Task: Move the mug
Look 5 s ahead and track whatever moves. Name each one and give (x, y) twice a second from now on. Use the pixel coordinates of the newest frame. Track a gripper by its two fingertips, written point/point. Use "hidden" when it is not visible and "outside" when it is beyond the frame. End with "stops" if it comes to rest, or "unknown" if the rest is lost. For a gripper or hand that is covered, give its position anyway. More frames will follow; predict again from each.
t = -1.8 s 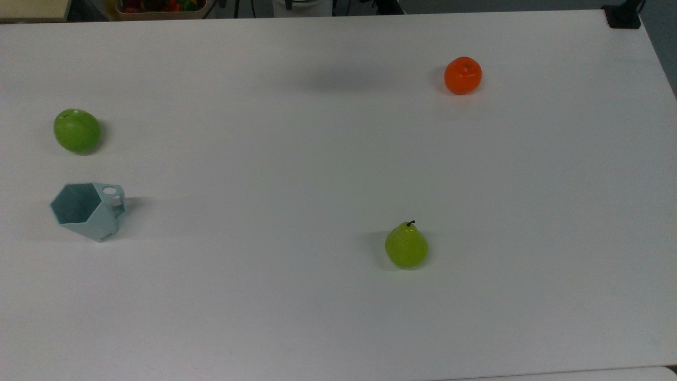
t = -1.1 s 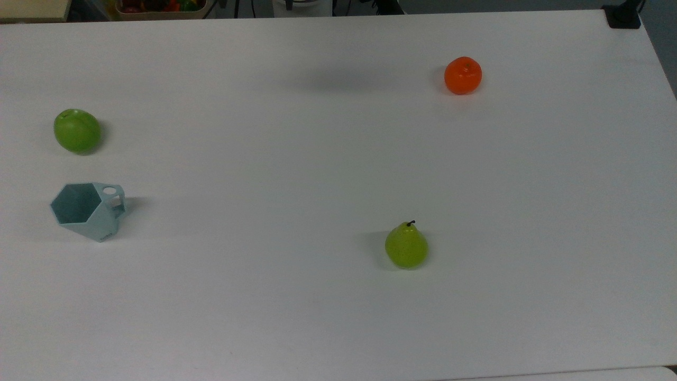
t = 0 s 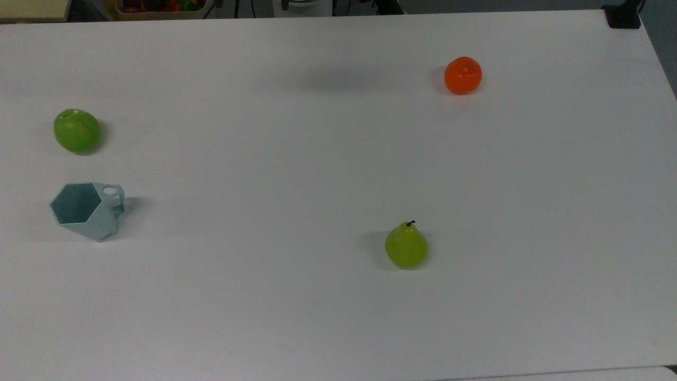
black two-finger gripper: (219, 7)/(285, 10) (216, 9)/(282, 12) (186, 26)/(240, 35) (147, 71)/(185, 87) (119, 119)/(142, 141) (113, 157)/(129, 178) (118, 174)/(132, 195) (114, 181)/(128, 202) (112, 189)/(125, 211) (112, 197)/(121, 213) (113, 204)/(118, 212)

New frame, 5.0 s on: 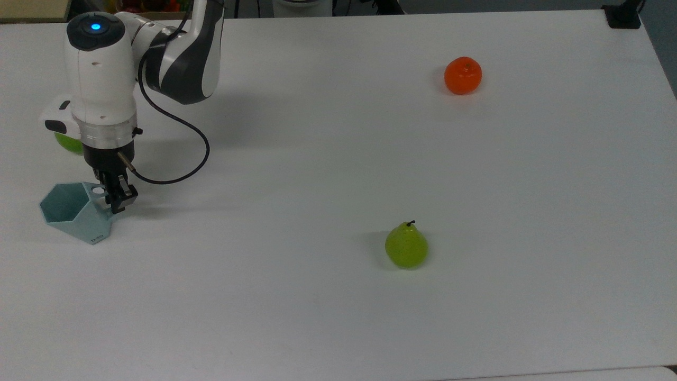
teal hexagonal mug: (78, 212) (77, 212) (59, 205) (50, 190) (120, 139) (217, 84) (262, 57) (258, 87) (252, 107) (250, 115) (251, 116)
black two-finger gripper: (113, 204)/(117, 212) (113, 204)/(117, 212) (99, 199)/(103, 206) (95, 185)/(99, 193) (160, 131)/(168, 136) (235, 63)/(249, 65) (259, 26)/(278, 28) (250, 59)/(270, 60) (243, 82)/(263, 82) (242, 90)/(261, 90) (242, 92)/(261, 92)

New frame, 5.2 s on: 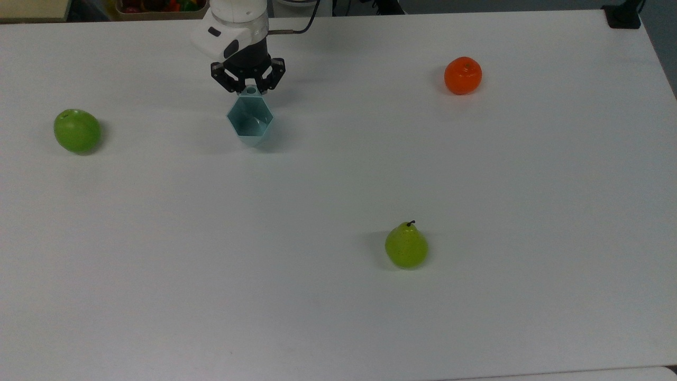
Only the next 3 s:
black two-finger gripper: (242, 92)/(261, 92) (235, 99)/(271, 97) (229, 93)/(275, 90) (224, 83)/(274, 79) outside outside (224, 10)/(292, 6)

